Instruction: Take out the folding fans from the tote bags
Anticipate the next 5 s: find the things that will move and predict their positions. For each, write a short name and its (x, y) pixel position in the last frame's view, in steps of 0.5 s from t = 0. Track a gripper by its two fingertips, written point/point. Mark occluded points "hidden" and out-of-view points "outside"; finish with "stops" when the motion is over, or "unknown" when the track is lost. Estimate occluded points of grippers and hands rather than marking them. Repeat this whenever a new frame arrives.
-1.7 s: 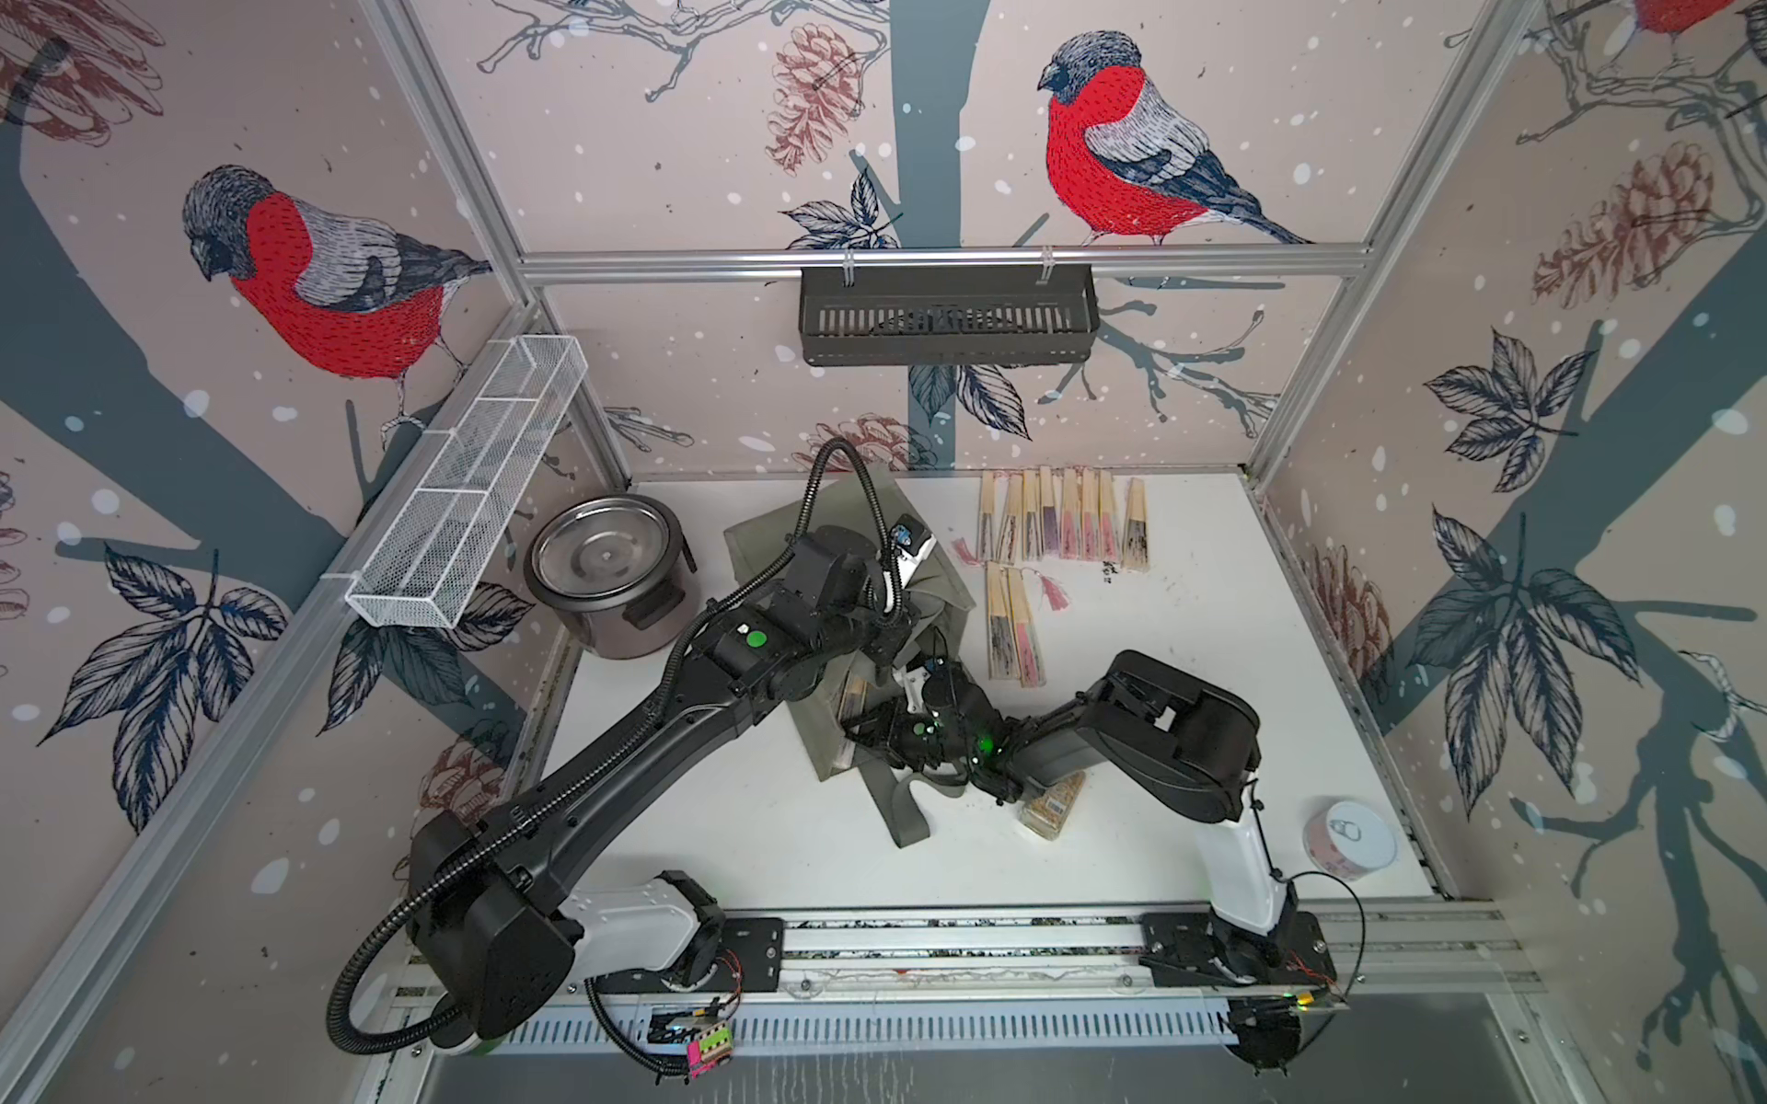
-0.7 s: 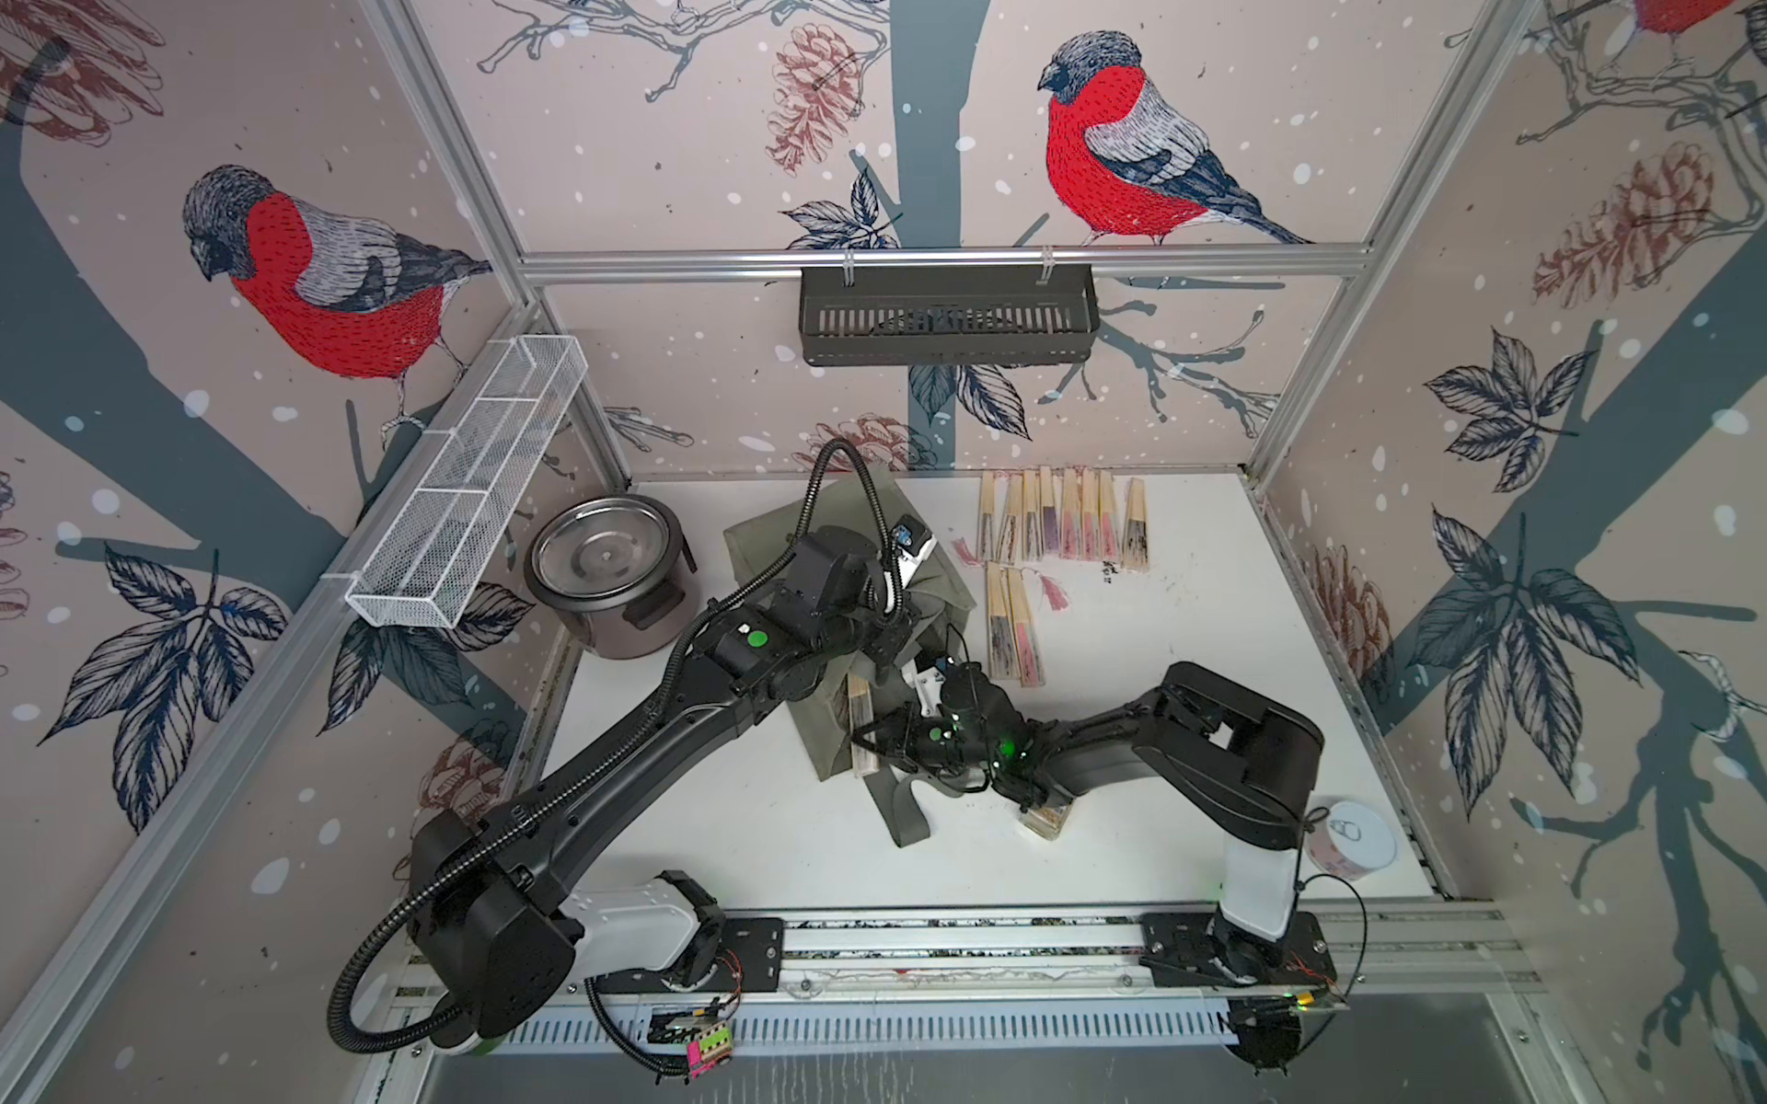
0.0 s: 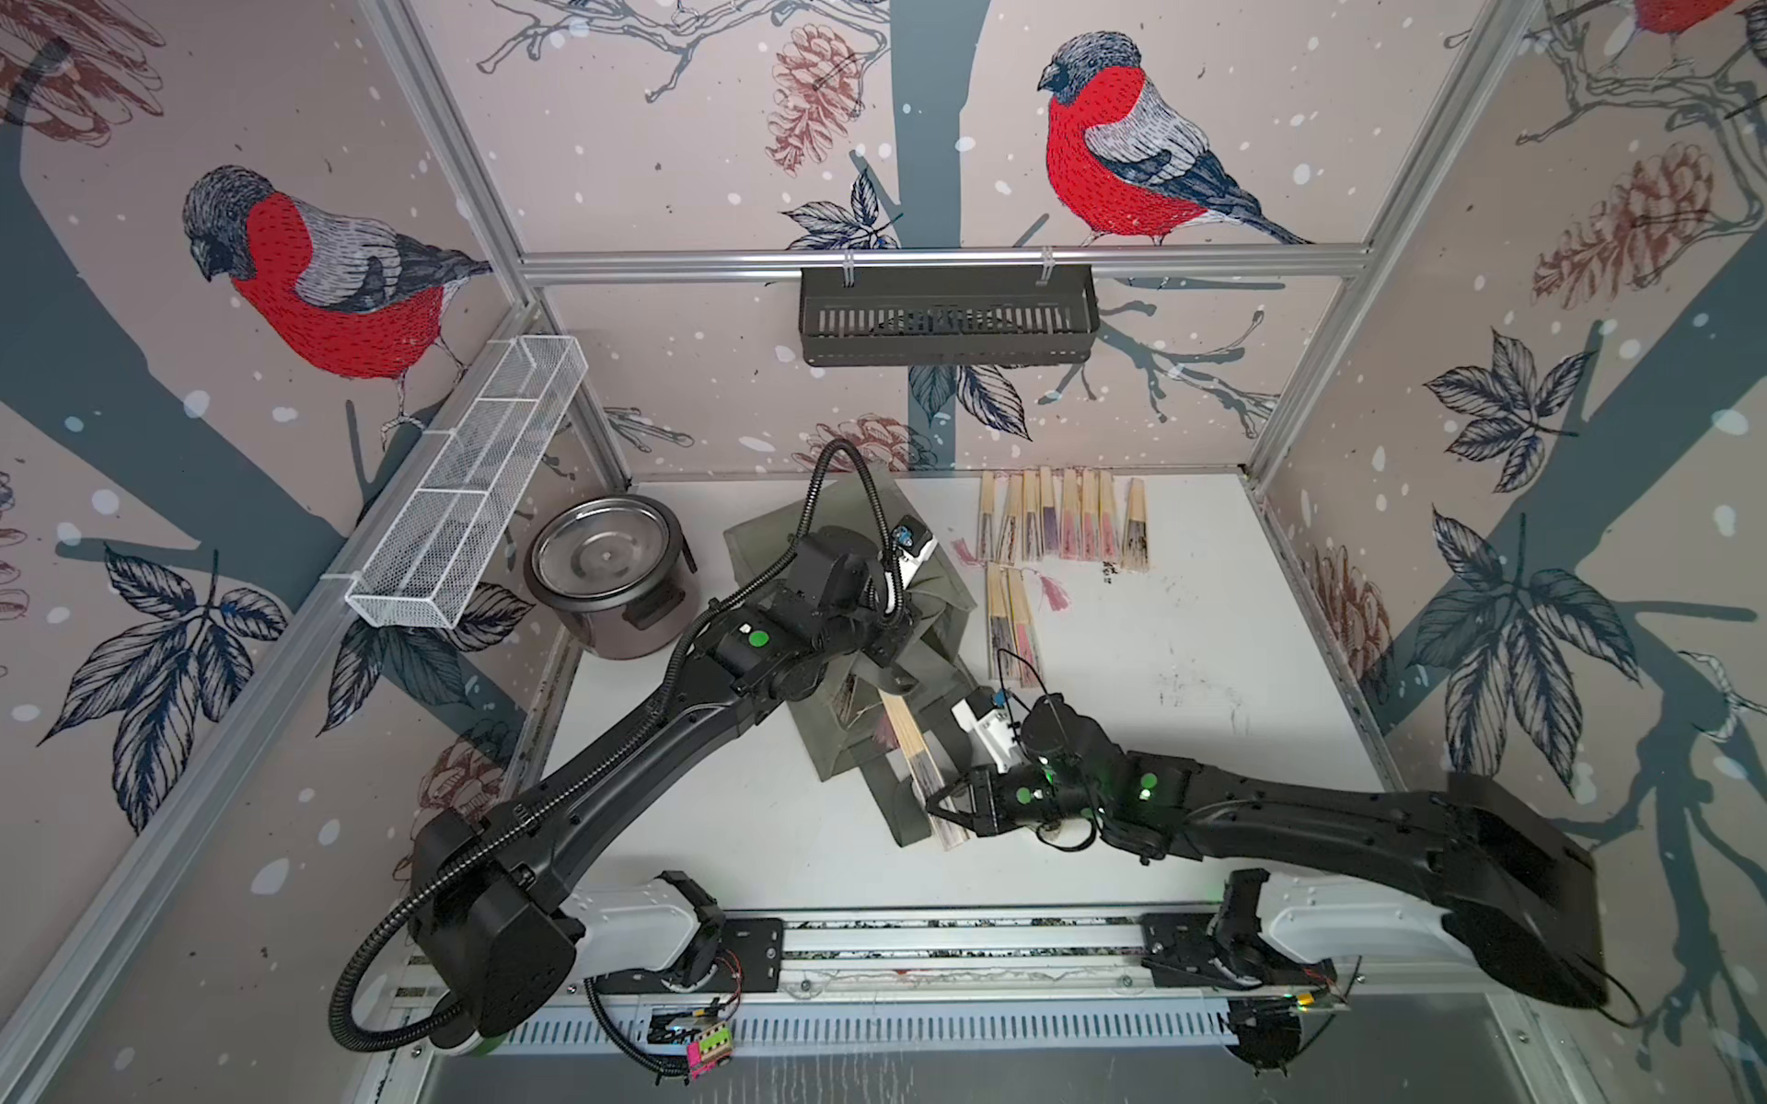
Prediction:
bamboo folding fan: (919, 767) (993, 699) (1061, 633) (1064, 615) (1053, 620) stops
robot's right gripper: (928, 805)/(932, 805) (1002, 778)/(1006, 776) (1064, 690)/(1069, 691) (1064, 665)/(1069, 666) (1055, 666)/(1060, 667) (1041, 657)/(1047, 658) (1038, 654)/(1055, 657) (1045, 662)/(1063, 665) (967, 735)/(983, 733) (893, 745)/(909, 747) (849, 724)/(866, 731)

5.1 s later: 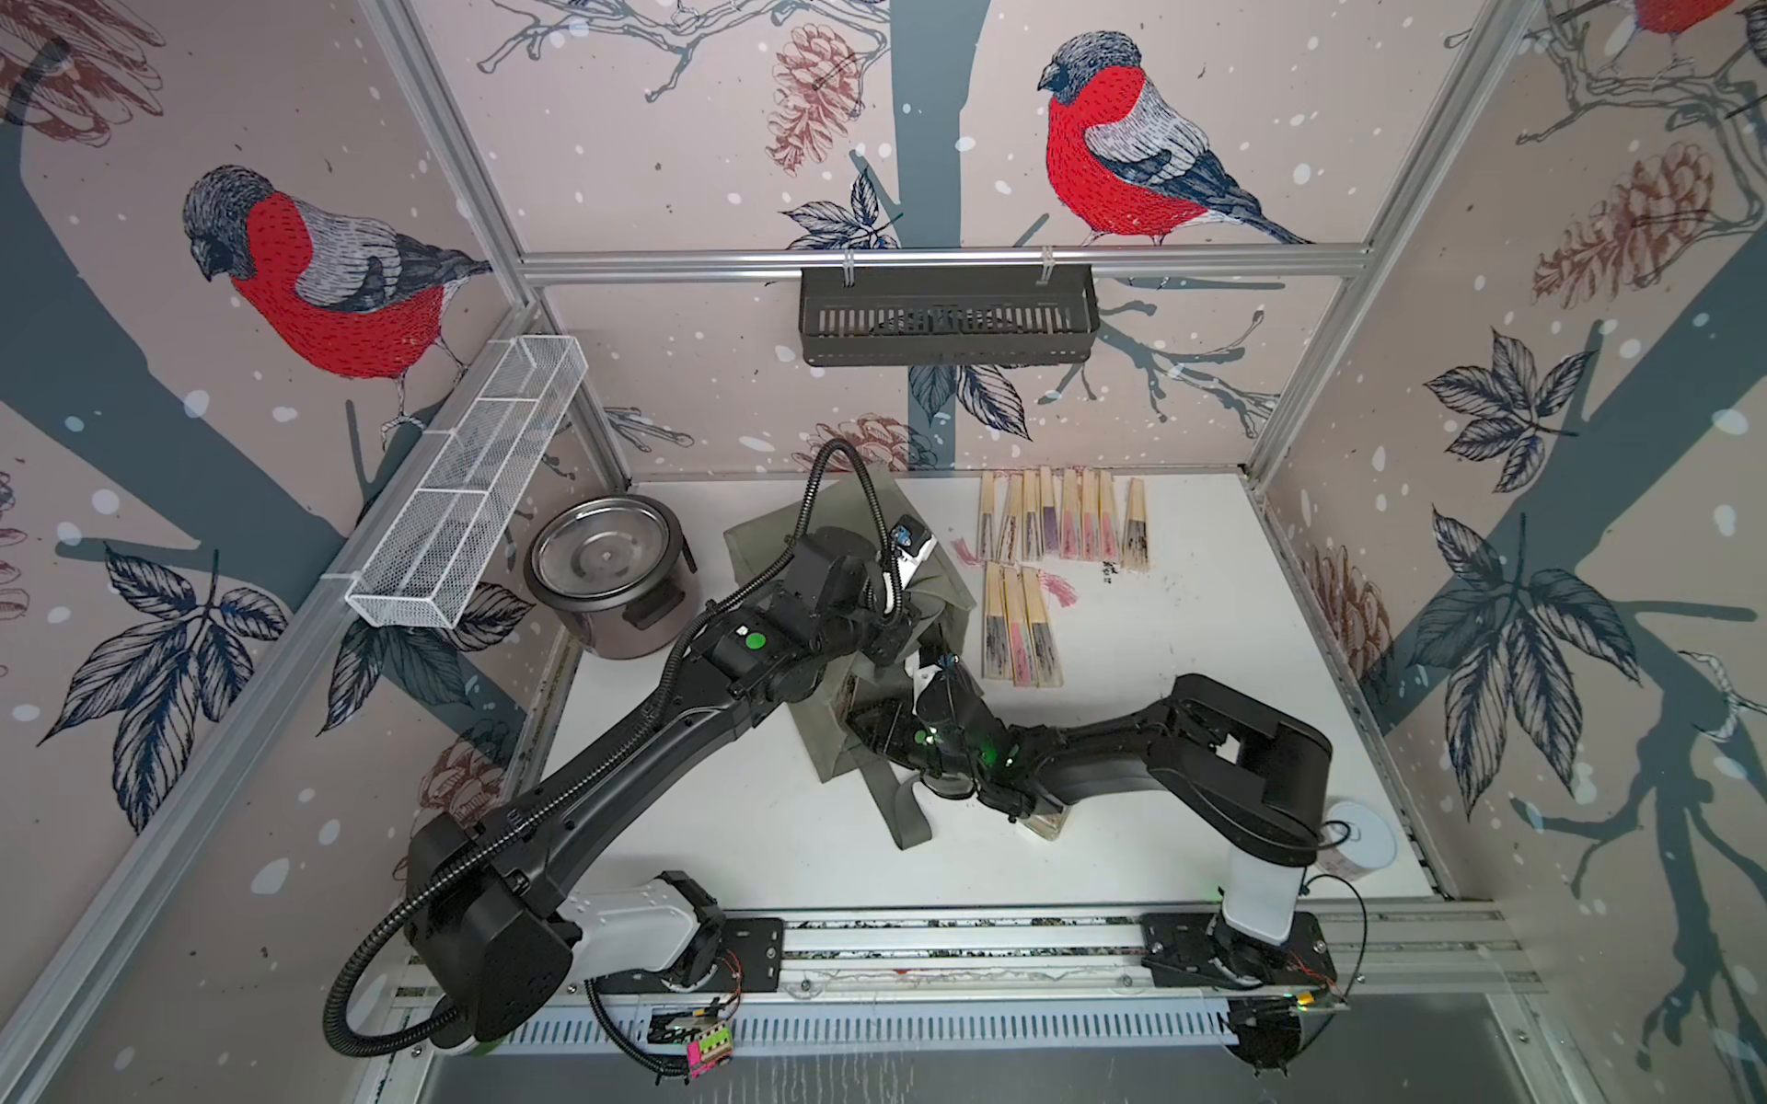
bamboo folding fan: hidden hidden hidden hidden hidden hidden hidden hidden hidden (906, 735) (956, 755)
robot's right gripper: (848, 718)/(865, 726) (839, 699)/(854, 710) (835, 682)/(849, 694) (827, 673)/(837, 685) (814, 659)/(823, 669) (814, 652)/(823, 661) (820, 652)/(823, 655) (846, 675)/(849, 678) (879, 711)/(882, 714) (906, 748)/(909, 749) (961, 777)/(965, 777)

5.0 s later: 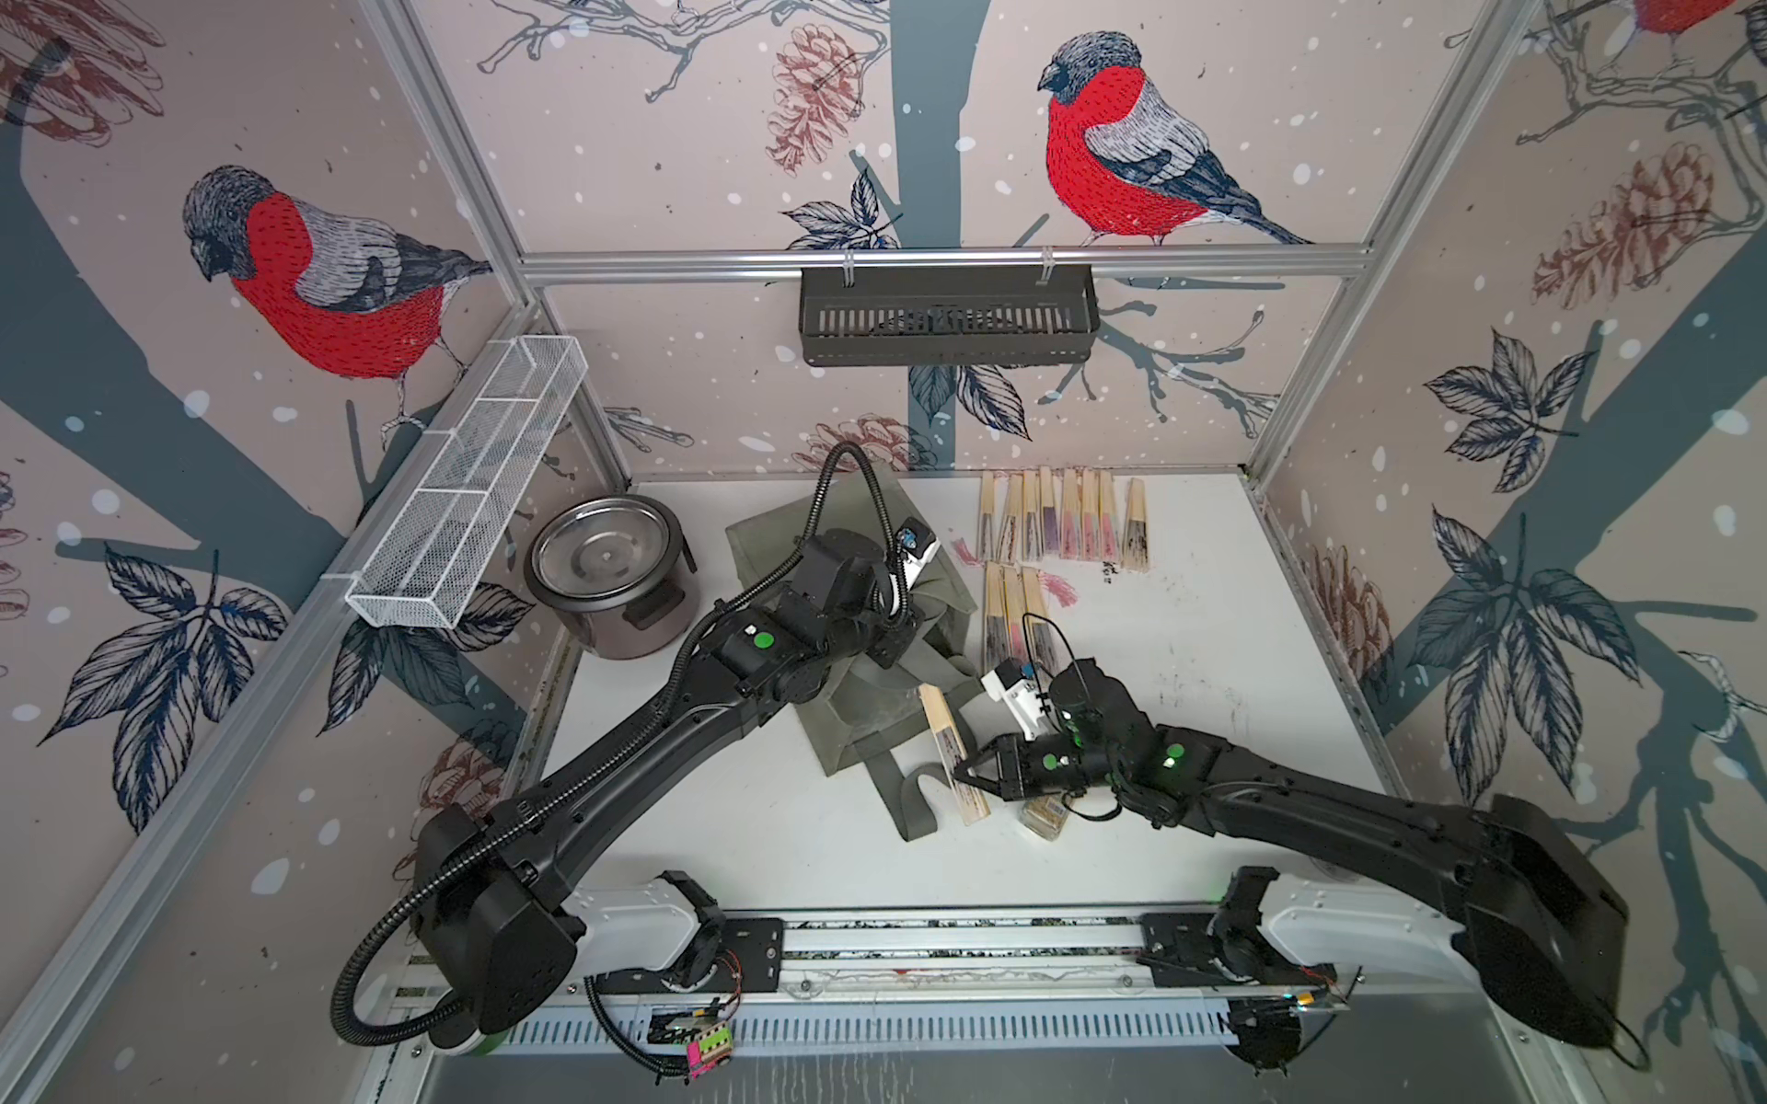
bamboo folding fan: (953, 753) (1008, 773) (1060, 668) (1076, 634) stops
robot's left gripper: (910, 597)/(910, 597) (879, 579)/(880, 580) (879, 579)/(879, 580) (880, 580)/(880, 580) (883, 581)/(883, 582) (889, 529)/(890, 530) (885, 530)/(886, 531) (876, 531)/(877, 531) (820, 539)/(821, 539) (776, 523)/(830, 519) (624, 605)/(702, 585)
robot's right gripper: (956, 773)/(960, 773) (1023, 817)/(1027, 815) (1070, 686)/(1074, 688) (1087, 655)/(1092, 657) (1064, 644)/(1089, 653) (1007, 628)/(1041, 632) (954, 744)/(989, 752) (918, 688)/(919, 689) (911, 564)/(912, 565) (900, 527)/(935, 534) (1133, 556)/(1194, 566)

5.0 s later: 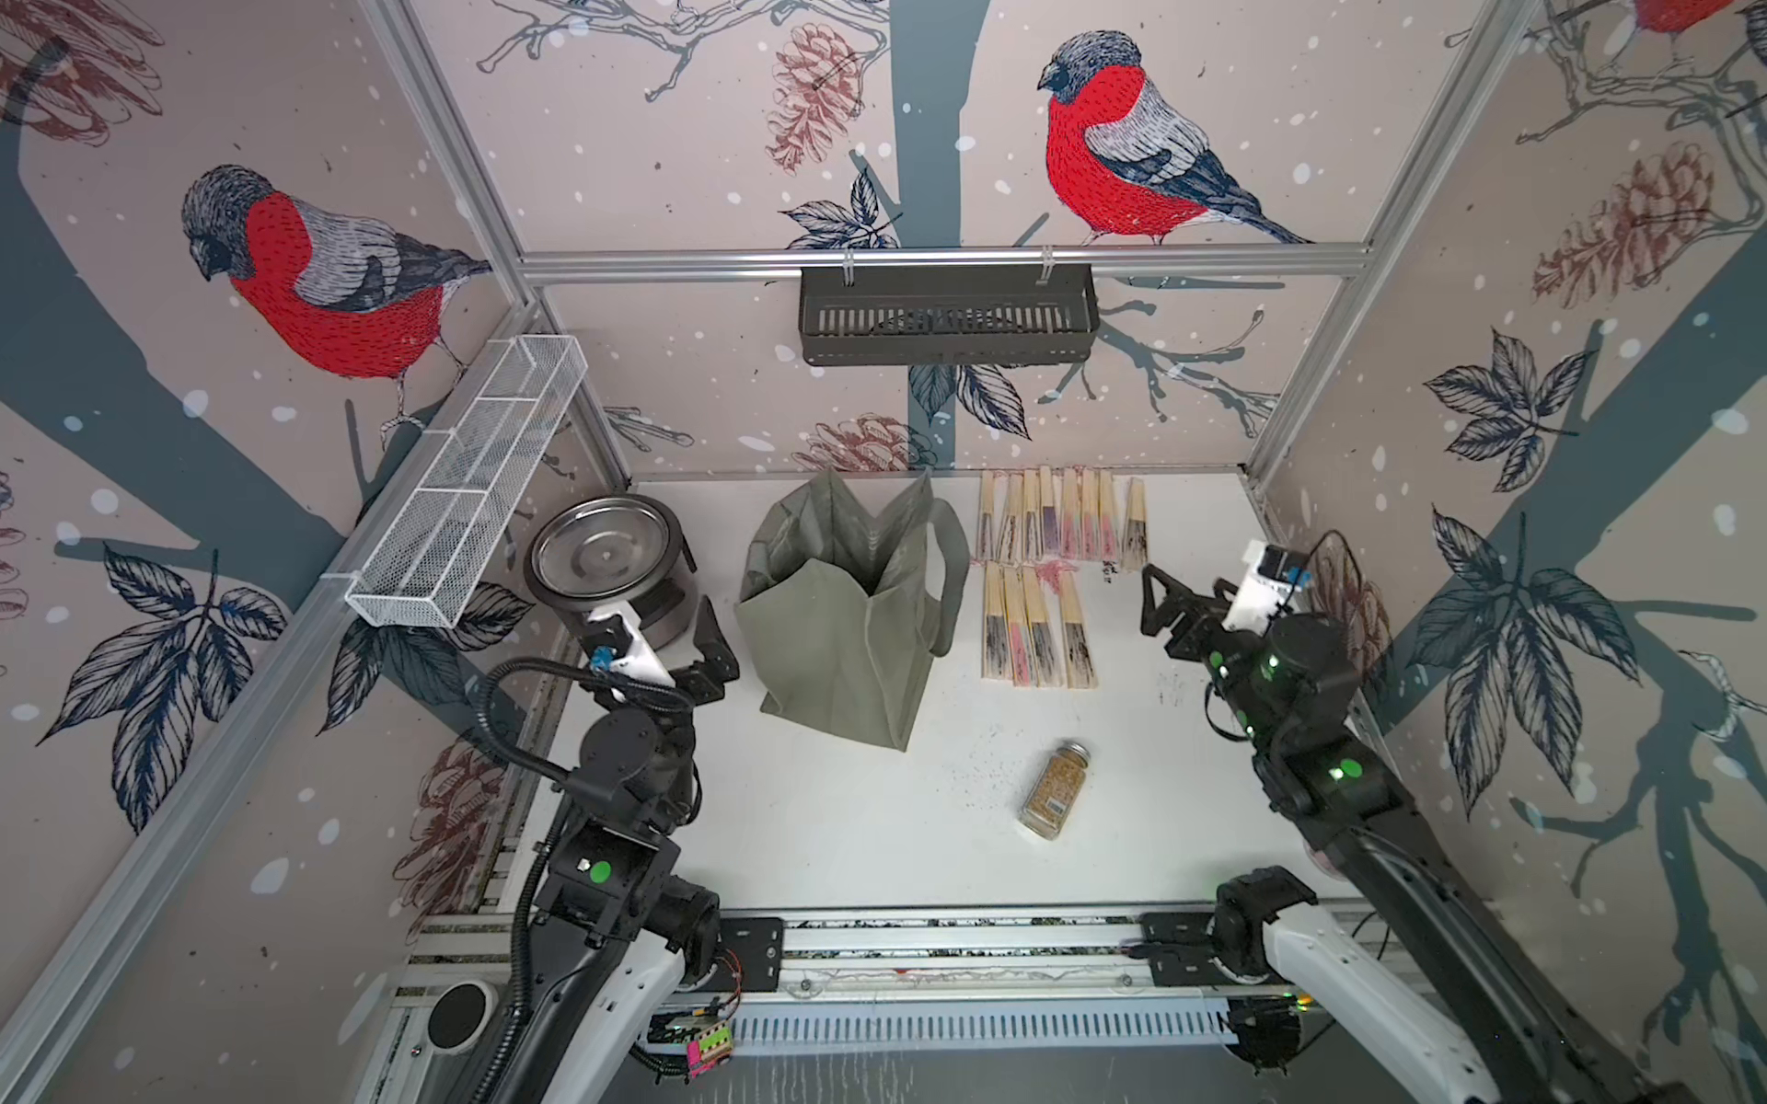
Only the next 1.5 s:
robot's left gripper: (628, 620)/(704, 599) (655, 683)/(726, 668) (683, 636)/(748, 631) (679, 620)/(746, 611)
robot's right gripper: (1146, 569)/(1210, 582) (1194, 656)/(1263, 681) (1185, 621)/(1252, 641) (1187, 610)/(1257, 631)

